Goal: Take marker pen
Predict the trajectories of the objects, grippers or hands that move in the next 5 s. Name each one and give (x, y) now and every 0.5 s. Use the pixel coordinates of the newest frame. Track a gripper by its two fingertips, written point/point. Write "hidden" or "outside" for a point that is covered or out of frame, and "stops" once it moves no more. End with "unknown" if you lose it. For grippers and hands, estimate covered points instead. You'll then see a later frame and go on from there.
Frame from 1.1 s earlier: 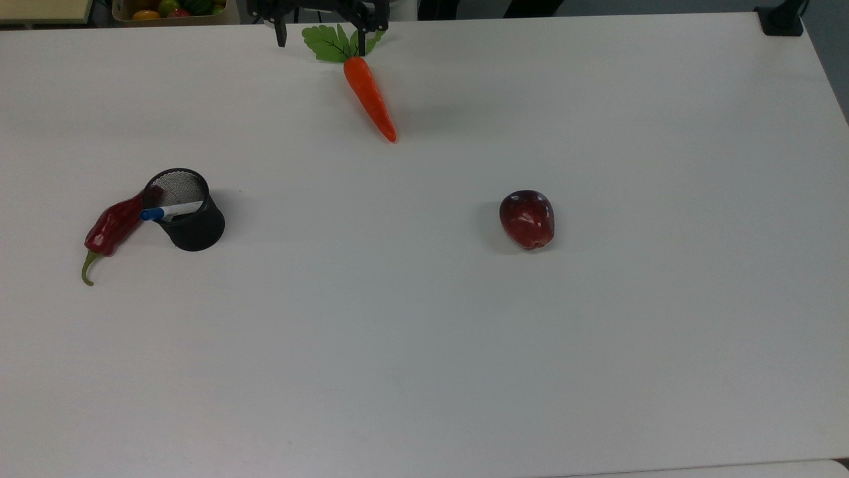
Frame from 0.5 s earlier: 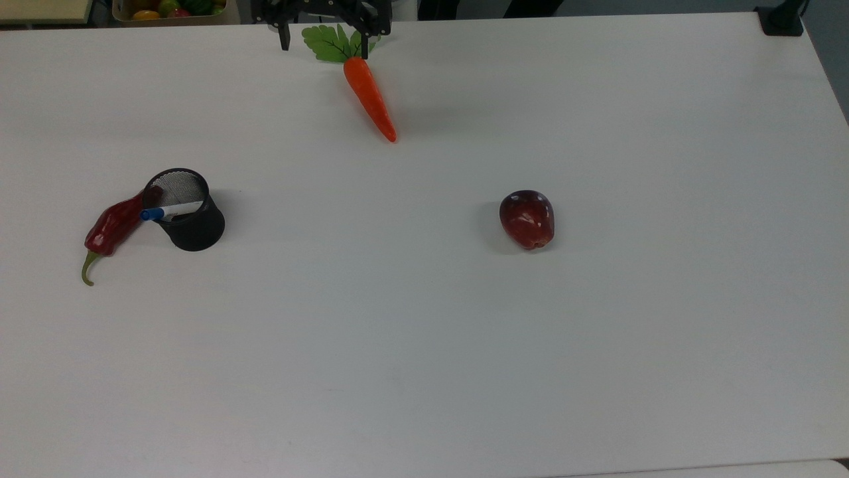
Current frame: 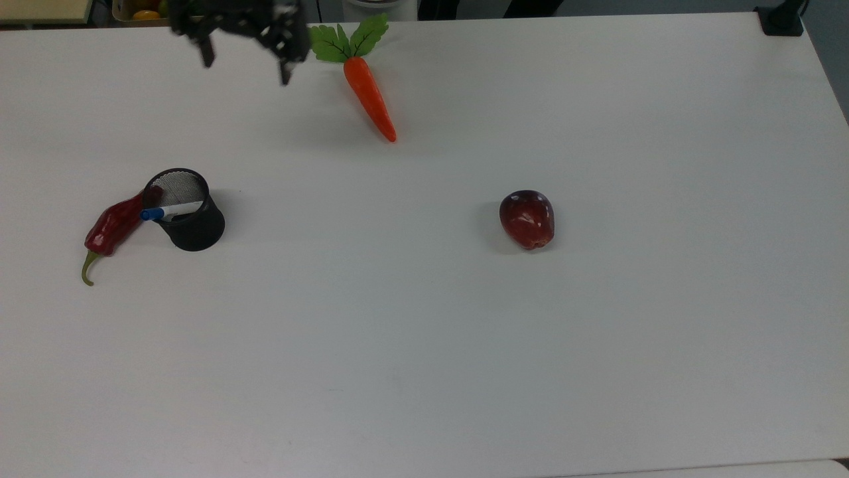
blue and white marker pen: (172, 210) (172, 210) (172, 210) (169, 209) (163, 209) (143, 196) (149, 182) (241, 174) (339, 174) (381, 188) (395, 211)
gripper: (216, 64)/(285, 79) (130, 137)/(193, 159) (118, 186)/(165, 205) (131, 211)/(162, 223) (139, 218)/(152, 223) (117, 207)/(130, 212) (97, 173)/(111, 178) (229, 193)/(244, 197) (343, 190)/(357, 192) (374, 211)/(386, 213) (363, 210)/(397, 214)

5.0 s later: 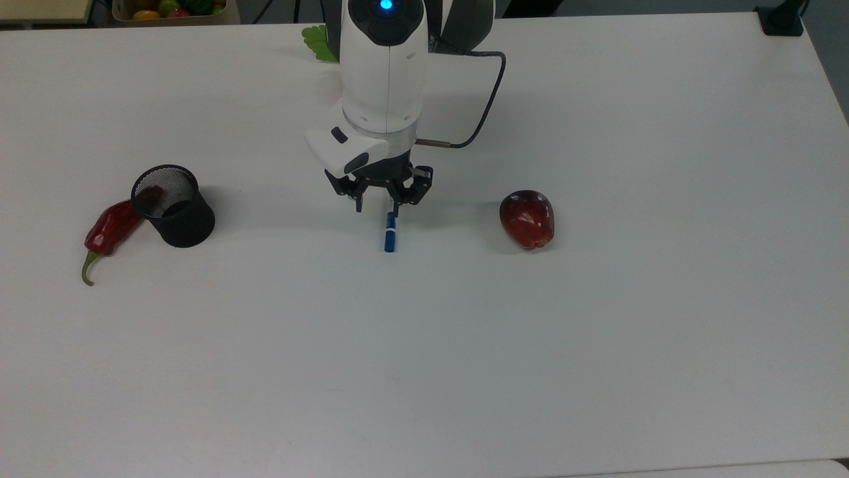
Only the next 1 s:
blue and white marker pen: (393, 211) (422, 212) (426, 212)
gripper: (364, 210)/(395, 214) (345, 187)/(408, 196) (325, 74)/(396, 77)

